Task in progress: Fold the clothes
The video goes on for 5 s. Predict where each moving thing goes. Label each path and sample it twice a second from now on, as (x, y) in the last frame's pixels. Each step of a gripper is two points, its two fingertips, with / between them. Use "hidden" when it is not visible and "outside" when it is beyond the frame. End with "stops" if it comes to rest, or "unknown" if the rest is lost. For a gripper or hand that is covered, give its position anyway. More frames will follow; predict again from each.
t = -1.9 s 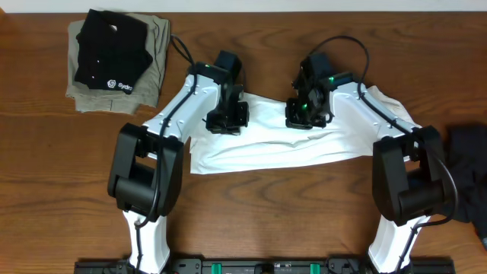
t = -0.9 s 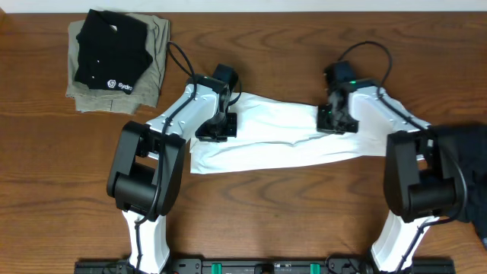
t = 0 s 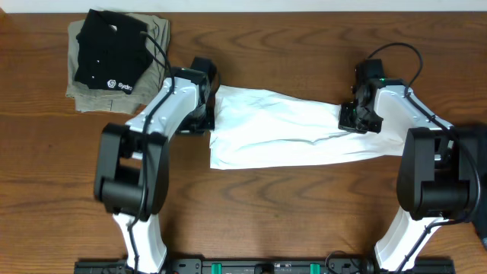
robot's left gripper: (195, 132)/(196, 132) (240, 118)/(240, 118) (229, 125)/(230, 125) (205, 122)/(205, 122) (198, 119)/(199, 118) (237, 132)/(237, 132) (217, 133)/(217, 132) (187, 133)/(188, 133) (204, 112)/(204, 112) (245, 126)/(245, 126) (241, 131)/(241, 131)
robot's right gripper: (351, 128)/(351, 128) (348, 127)/(348, 127) (347, 129)/(347, 129) (347, 129)/(347, 129) (346, 130)/(346, 130) (343, 130)/(343, 130) (343, 131)/(343, 131) (340, 131)/(340, 131) (347, 93)/(348, 93) (366, 104)/(366, 104) (379, 119)/(379, 119)

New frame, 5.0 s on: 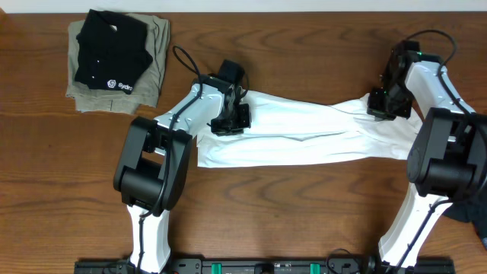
robot's left gripper: (241, 131)/(241, 131) (224, 128)/(225, 128) (209, 124)/(210, 124) (233, 122)/(234, 122) (273, 127)/(274, 127) (281, 143)/(285, 142) (281, 141)/(286, 141) (281, 142)/(285, 142) (278, 142)/(282, 141) (273, 143)/(278, 143) (244, 134)/(248, 133)
robot's right gripper: (379, 119)/(379, 119) (395, 119)/(395, 119) (403, 102)/(403, 102) (369, 102)/(369, 102) (387, 99)/(394, 102) (395, 105)/(410, 111) (393, 117)/(402, 120) (402, 117)/(402, 117) (414, 110)/(415, 110) (425, 113)/(426, 113) (405, 105)/(416, 110)

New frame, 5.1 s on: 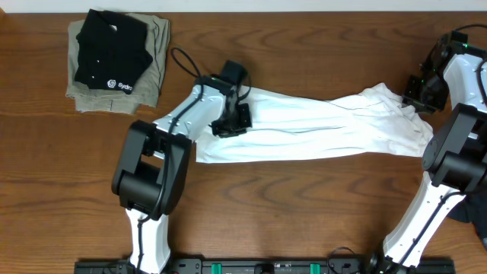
white t-shirt: (309, 125) (309, 125) (309, 125) (309, 125) (310, 125) (312, 125) (304, 125) (266, 124) (262, 124) (269, 124) (275, 124)
robot's left gripper: (239, 133)/(243, 132) (216, 116)/(236, 113) (161, 116)/(191, 103) (181, 139)/(205, 129) (188, 135)/(210, 124) (219, 130)/(235, 124) (220, 133)/(220, 133) (171, 127)/(172, 127) (155, 109)/(156, 109) (182, 110)/(183, 110) (214, 108)/(215, 108)
robot's right gripper: (404, 105)/(416, 110) (402, 106)/(418, 112) (383, 78)/(416, 95) (324, 87)/(356, 94) (308, 93)/(340, 97) (301, 96)/(333, 99) (301, 96)/(333, 98) (304, 99)/(336, 101) (306, 98)/(338, 99) (306, 98)/(338, 99) (305, 94)/(337, 95)

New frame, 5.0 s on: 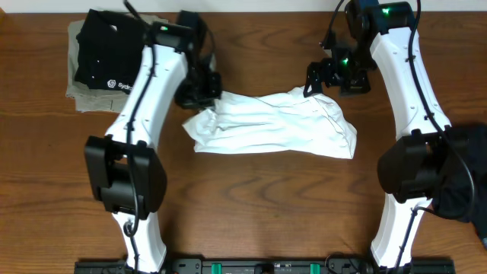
robot's left gripper: (214, 108)/(215, 108) (253, 101)/(254, 101) (244, 104)/(263, 101) (219, 103)/(243, 99) (216, 135)/(217, 135) (227, 129)/(228, 129) (224, 137)/(225, 137) (207, 136)/(208, 135) stops
robot's right gripper: (305, 94)/(337, 95) (305, 94)/(337, 95) (305, 94)/(337, 95) (296, 92)/(325, 94) (246, 90)/(246, 90) (245, 111)/(245, 111) (257, 107)/(257, 107) (282, 97)/(282, 97) (268, 90)/(268, 90) (241, 124)/(241, 124) (283, 124)/(283, 124)

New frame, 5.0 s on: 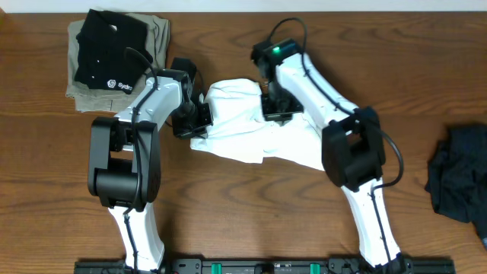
white t-shirt: (267, 126) (267, 126) (268, 125) (282, 122) (302, 118) (304, 118) (304, 118) (304, 118) (306, 115) (321, 106) (340, 98)
robot's left gripper: (205, 137)/(206, 136) (205, 136)/(206, 136) (205, 136)/(206, 136) (207, 136)/(208, 136) (202, 137)/(203, 137) (189, 138)/(217, 130) stops
robot's right gripper: (283, 124)/(283, 124) (261, 106)/(261, 106) (246, 126)/(246, 126) (273, 117)/(273, 117) (302, 99)/(313, 98) (343, 93)/(369, 95) (354, 123)/(377, 124) (343, 138)/(364, 137) (349, 135)/(349, 135) (375, 111)/(375, 111) (386, 83)/(386, 83)

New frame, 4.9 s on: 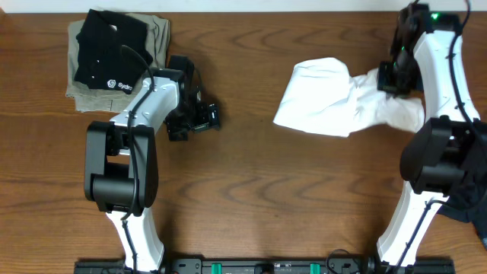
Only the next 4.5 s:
white t-shirt: (344, 100) (322, 91) (300, 88) (300, 88) (300, 89) (299, 90) (298, 93) stops
robot's right gripper: (390, 94)/(390, 94) (330, 68)/(331, 68) (297, 82)/(308, 82) (306, 78)/(316, 79) (290, 98)/(301, 98) (289, 107)/(292, 107) (264, 120)/(271, 118) (281, 99)/(303, 95) (299, 83)/(302, 82) (300, 111)/(300, 111)

